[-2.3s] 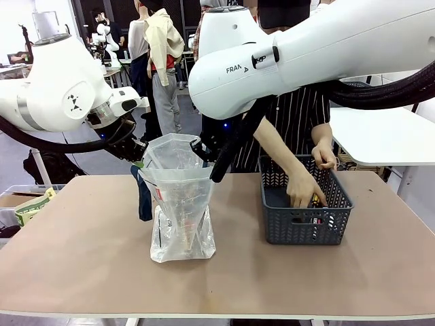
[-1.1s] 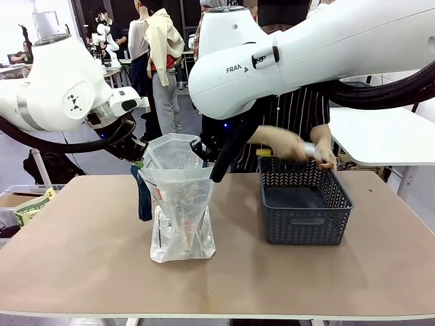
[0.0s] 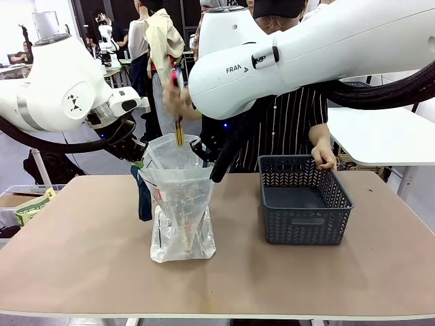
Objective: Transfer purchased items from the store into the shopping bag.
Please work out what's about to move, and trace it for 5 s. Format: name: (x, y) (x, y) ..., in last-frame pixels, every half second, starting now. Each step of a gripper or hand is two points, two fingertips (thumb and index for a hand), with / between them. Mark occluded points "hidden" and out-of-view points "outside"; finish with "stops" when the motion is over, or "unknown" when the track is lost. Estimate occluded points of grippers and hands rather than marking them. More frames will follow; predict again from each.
translucent printed shopping bag: (178, 200) (178, 200) (178, 200) (179, 201) (179, 203) (178, 205) stops
dark gray plastic basket: (304, 200) (304, 200) (304, 200) (312, 177) (331, 152) (354, 137) (376, 122) (391, 123) (396, 125) stops
yellow utility knife: (179, 125) (183, 171) (188, 218) (190, 237) (189, 237) (188, 238) (188, 239) (188, 239) (185, 240) (181, 242) (181, 242)
small red and white packaged item: (177, 83) (186, 148) (194, 213) (197, 240) (197, 241) (196, 241) (195, 241) (193, 242) (190, 244) (185, 247) (185, 247)
hand on the left: (182, 90)/(171, 86) (218, 117)/(208, 122) (254, 143)/(244, 158) (273, 147)/(266, 156) (298, 136)/(291, 140) (334, 125)/(326, 131) (371, 114)/(361, 122) (393, 116)/(383, 124) (397, 118)/(395, 125) (392, 117)/(402, 123) (392, 117)/(403, 123)
hand on the right: (319, 163)/(322, 167) (320, 165)/(328, 169) (322, 167)/(335, 172) (321, 151)/(333, 151) (325, 131)/(334, 130) (335, 118)/(340, 120) (344, 105)/(345, 110) (357, 104)/(358, 110) (363, 104)/(365, 111) (363, 104)/(366, 111) (363, 104)/(374, 107)
robot's left gripper: (141, 168)/(140, 168) (141, 168)/(140, 168) (141, 168)/(140, 168) (141, 168)/(141, 168) (159, 163)/(159, 163) (170, 159)/(164, 162) (175, 155)/(167, 163) (176, 156)/(168, 164) (176, 154)/(169, 163) (181, 159)/(174, 168) (179, 158)/(172, 167)
robot's right gripper: (216, 171)/(215, 171) (216, 171)/(215, 171) (216, 171)/(215, 171) (213, 171)/(212, 171) (189, 173)/(188, 173) (180, 171)/(179, 172) (172, 171)/(171, 172) (165, 173)/(164, 173) (161, 175)/(160, 175) (155, 178)/(155, 178) (153, 179)/(152, 179)

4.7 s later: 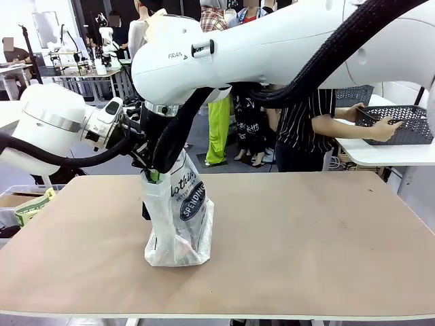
dark gray plastic basket: (345, 94) (345, 94) (345, 94) (345, 94) (345, 94) (345, 94) (351, 95) (367, 100) (379, 106) (381, 111) (381, 112)
hand on the left: (392, 117)/(402, 123) (392, 117)/(403, 123) (392, 117)/(402, 125) (400, 116)/(408, 122) (385, 94)/(390, 98) (354, 84)/(358, 90) (348, 87)/(350, 93) (361, 89)/(364, 93) (368, 92)/(373, 96) (365, 96)/(370, 102) (362, 99)/(367, 104)
hand on the right: (363, 104)/(366, 111) (362, 104)/(379, 104) (362, 104)/(380, 105) (366, 105)/(376, 103) outside outside outside outside (347, 89)/(351, 93) outside outside
robot's left gripper: (181, 160)/(174, 168) (177, 155)/(171, 164) (173, 151)/(169, 162) (171, 151)/(169, 162) (169, 149)/(169, 160) (169, 146)/(170, 158) (172, 145)/(173, 157) (178, 147)/(178, 158) (181, 146)/(180, 158) (184, 149)/(183, 161) (188, 150)/(186, 161)
robot's right gripper: (155, 179)/(154, 179) (152, 179)/(151, 179) (152, 177)/(151, 177) (150, 177)/(149, 178) (149, 175)/(148, 176) (154, 176)/(153, 176) (154, 176)/(154, 176) (158, 175)/(157, 175) (163, 174)/(163, 174) (166, 173)/(165, 173) (169, 173)/(168, 173)

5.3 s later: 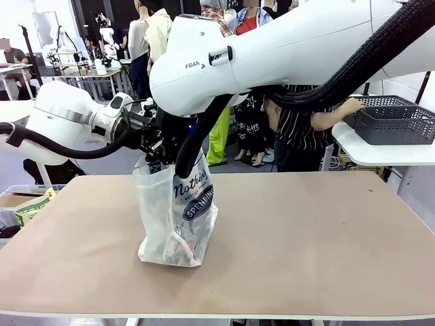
yellow utility knife: (183, 243) (170, 250) stops
small red and white packaged item: (190, 244) (174, 255) stops
robot's left gripper: (188, 150)/(185, 161) (199, 166)/(198, 167) (199, 166)/(198, 166) (198, 165)/(198, 165) (197, 165)/(197, 165) (196, 164)/(196, 164) (194, 163)/(194, 163) (193, 163)/(193, 163) (193, 165)/(193, 165) stops
robot's right gripper: (170, 173)/(169, 173) (154, 172)/(154, 172) (154, 172)/(154, 172) (154, 172)/(153, 172) (159, 165)/(142, 169) (170, 155)/(137, 162) (194, 147)/(159, 151) (264, 137)/(228, 133) (351, 151)/(311, 143) (403, 160)/(359, 147) (401, 160)/(359, 146)

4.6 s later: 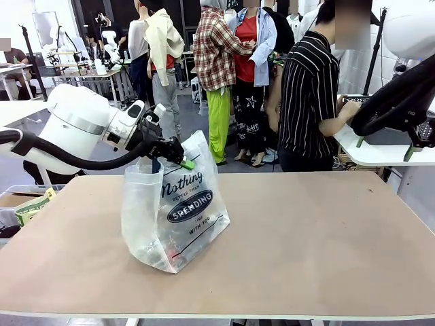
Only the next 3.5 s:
translucent printed shopping bag: (173, 204) (173, 202) (135, 177) (103, 187) (71, 197) (52, 202) stops
yellow utility knife: (171, 251) (170, 249) (143, 221) (116, 227) (89, 234) (73, 238) stops
small red and white packaged item: (175, 256) (173, 253) (148, 224) (122, 231) (96, 238) (81, 242) stops
hand on the left: (359, 103)/(363, 107) (359, 103)/(363, 107) (359, 103)/(363, 107) (359, 101)/(363, 105) (359, 99)/(362, 103) (357, 107)/(360, 113) (353, 125)/(356, 135) (356, 135)/(360, 142)
hand on the right: (343, 96)/(347, 100) (343, 96)/(347, 100) (343, 96)/(347, 100) (345, 93)/(349, 96) (347, 89)/(351, 93) (347, 96)/(351, 100) (344, 117)/(350, 121) (345, 119)/(351, 124)
robot's left gripper: (193, 168)/(193, 168) (193, 166)/(192, 166) (163, 140)/(163, 140) (97, 127)/(97, 127) (64, 144)/(63, 144) (70, 145)/(58, 148) (92, 104)/(66, 111) (150, 135)/(124, 144)

